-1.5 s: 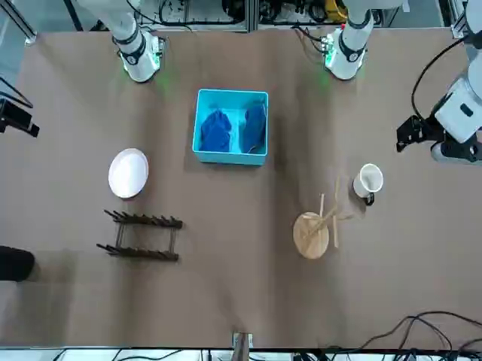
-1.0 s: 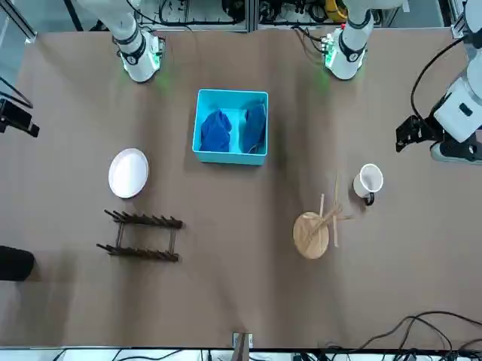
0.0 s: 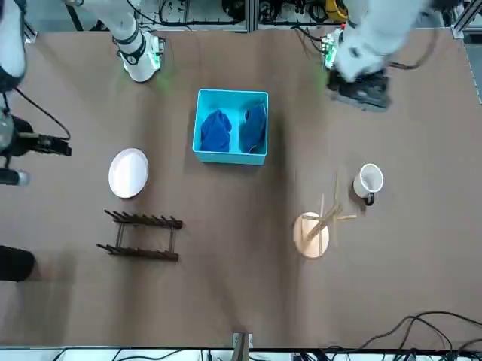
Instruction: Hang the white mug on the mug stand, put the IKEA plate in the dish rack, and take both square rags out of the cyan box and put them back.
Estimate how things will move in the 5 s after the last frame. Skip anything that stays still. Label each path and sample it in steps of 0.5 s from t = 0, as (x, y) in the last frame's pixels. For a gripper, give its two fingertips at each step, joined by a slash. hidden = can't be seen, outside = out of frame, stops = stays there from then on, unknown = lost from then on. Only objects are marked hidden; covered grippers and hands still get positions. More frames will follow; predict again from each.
white mug: (368, 183) (368, 183) (368, 183) (368, 183) (368, 183) (368, 183) (368, 184) (372, 191) (378, 200) (378, 207) (376, 213)
white round plate: (128, 173) (128, 173) (128, 173) (128, 173) (128, 173) (128, 173) (127, 174) (122, 175) (116, 176) (102, 171) (84, 164)
left gripper: (72, 148)/(70, 156) (86, 153)/(85, 161) (101, 157)/(100, 166) (111, 162)/(110, 172) (113, 170)/(112, 180) (115, 173)/(114, 182) (114, 175)/(113, 181) (106, 174)/(106, 180) (97, 173)/(97, 179) (89, 163)/(88, 169) (80, 152)/(78, 158)
right gripper: (330, 90)/(333, 80) (340, 116)/(342, 105) (350, 141)/(352, 130) (360, 164)/(362, 153) (371, 183)/(372, 174) (371, 180)/(374, 172) (374, 179)/(375, 174) (381, 183)/(382, 178) (389, 187)/(390, 182) (388, 191)/(389, 185) (385, 195)/(386, 189)

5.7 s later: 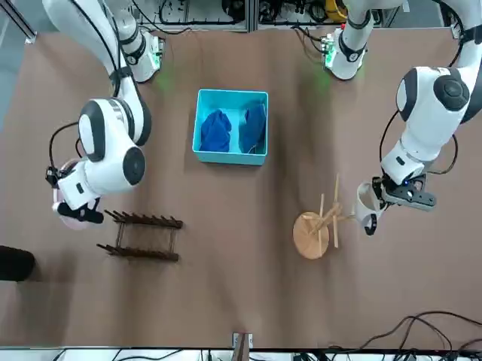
white mug: (368, 207) (354, 200) (346, 203) (340, 224) (340, 225) (340, 224) stops
white round plate: (78, 194) (86, 211) (89, 218) (92, 223) (94, 226) (97, 230) (99, 232) (103, 232) stops
blue square rag: (254, 129) (254, 129) (254, 129) (254, 129) (254, 129) (254, 129) (254, 129) (254, 129) (254, 129) (256, 124) (259, 119)
left gripper: (50, 171)/(52, 178) (64, 191)/(66, 197) (69, 198)/(72, 204) (74, 202)/(76, 208) (78, 207)/(80, 213) (82, 210)/(84, 216) (86, 212)/(88, 218) (90, 214)/(92, 220) (84, 218)/(94, 217) (88, 212)/(99, 210) (92, 205)/(103, 204)
right gripper: (375, 189)/(377, 183) (359, 182)/(361, 177) (348, 183)/(350, 176) (342, 189)/(342, 174) (348, 174)/(346, 159) (316, 136)/(317, 124) (279, 106)/(284, 97) (256, 123)/(265, 117) (249, 126)/(258, 122) (255, 120)/(261, 116) (260, 113)/(264, 110)

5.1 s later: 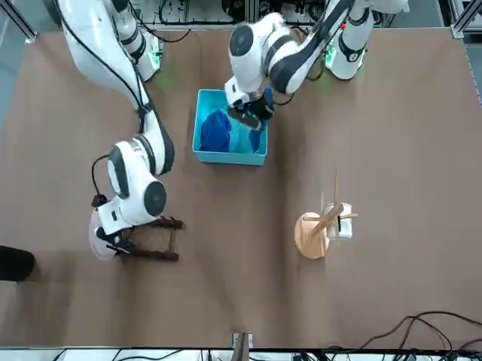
blue square rag: (215, 132) (215, 132) (215, 132) (215, 132) (215, 132) (215, 132) (215, 132) (215, 132) (215, 133) (204, 132) (178, 139)
blue square rag: (259, 118) (305, 129) (338, 149) (360, 161) (385, 165) (411, 163) (390, 172) (357, 173) (337, 171) (356, 165) (392, 156)
left gripper: (93, 204)/(104, 202) (98, 177)/(107, 176) (82, 129)/(87, 138) (108, 117)/(110, 131) (159, 122)/(160, 135) (200, 115)/(200, 128) (219, 110)/(217, 124) (228, 112)/(224, 125) (225, 118)/(222, 126) (209, 116)/(207, 121) (179, 120)/(178, 125)
right gripper: (261, 112)/(265, 109) (308, 120)/(312, 117) (337, 146)/(340, 142) (357, 162)/(359, 158) (380, 165)/(382, 161) (404, 160)/(407, 156) (384, 169)/(387, 164) (353, 172)/(355, 167) (333, 170)/(335, 165) (350, 165)/(352, 160) (386, 156)/(388, 151)

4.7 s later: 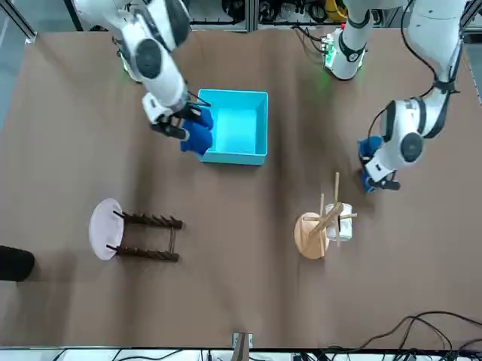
blue square rag: (197, 131) (165, 145) (154, 163) (127, 171) (113, 175) (120, 180) (138, 180) (150, 178) (152, 151) (168, 138) (187, 129)
blue square rag: (371, 162) (407, 151) (413, 152) (395, 132) (360, 116) (312, 113) (268, 129) (253, 123) (252, 127) stops
left gripper: (200, 114)/(198, 119) (166, 124)/(164, 129) (151, 145)/(151, 150) (117, 155)/(117, 160) (100, 160)/(100, 166) (114, 166)/(114, 171) (140, 167)/(139, 172) (151, 161)/(151, 166) (151, 128)/(151, 134) (170, 113)/(169, 119) (192, 103)/(191, 108)
right gripper: (363, 162)/(365, 158) (401, 151)/(404, 147) (413, 149)/(416, 144) (392, 127)/(394, 123) (355, 105)/(357, 100) (307, 102)/(310, 97) (264, 123)/(267, 118) (249, 124)/(252, 120) (246, 128)/(246, 116) (275, 137)/(274, 122) (313, 147)/(312, 130)

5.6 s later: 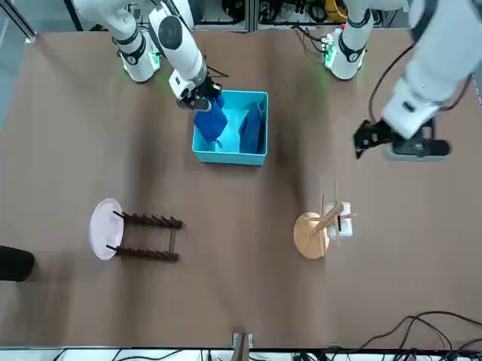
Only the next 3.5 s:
blue square rag: (211, 117) (216, 130) stops
left gripper: (220, 90)/(218, 96) (217, 103)/(214, 115) (168, 130)/(167, 143) (89, 129)/(93, 144) (62, 133)/(61, 145) (35, 137)/(30, 146) (31, 136)/(27, 145) (33, 134)/(29, 142)
right gripper: (358, 159)/(356, 141) (399, 150)/(399, 132) (407, 147)/(407, 128) stops

